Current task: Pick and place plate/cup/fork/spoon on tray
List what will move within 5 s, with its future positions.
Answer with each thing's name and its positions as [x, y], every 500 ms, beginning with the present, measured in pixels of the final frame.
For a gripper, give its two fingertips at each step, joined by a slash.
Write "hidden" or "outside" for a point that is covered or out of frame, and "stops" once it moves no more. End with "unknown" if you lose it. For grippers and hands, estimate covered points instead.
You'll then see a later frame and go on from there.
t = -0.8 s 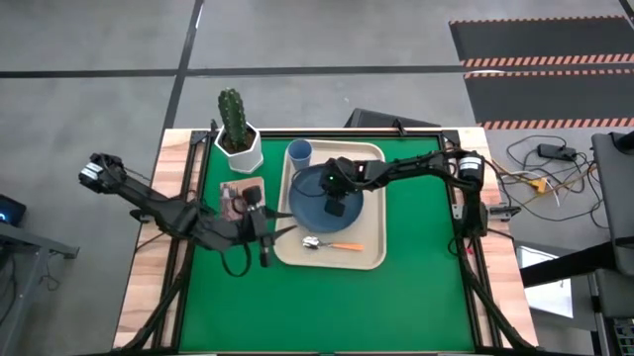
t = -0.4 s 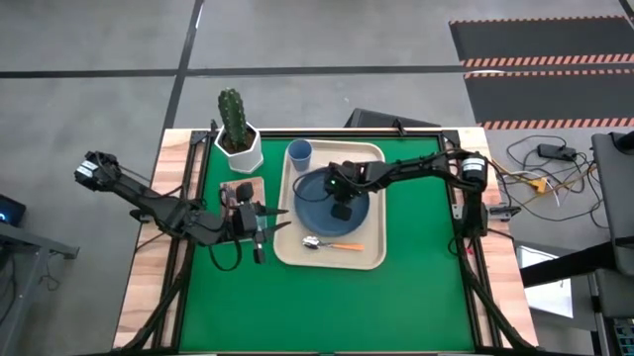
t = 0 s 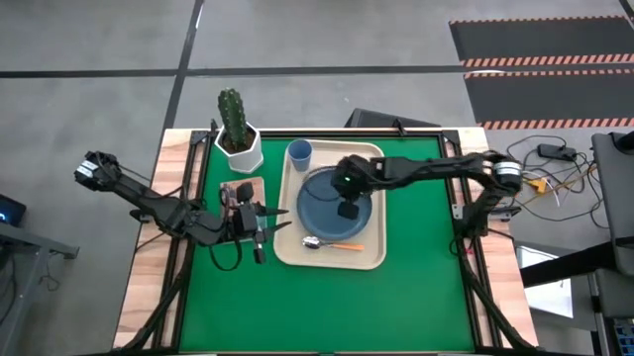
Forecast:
robot's left gripper: [289, 212]/[291, 220] [274, 232]/[274, 233] [254, 220]/[254, 220] [241, 224]/[241, 224] [248, 227]/[248, 227] [252, 231]/[252, 231] [254, 232]/[254, 232] stops
robot's right gripper: [336, 191]/[336, 191] [363, 214]/[363, 214] [387, 208]/[387, 207] [398, 209]/[398, 208] [403, 214]/[403, 214] stops

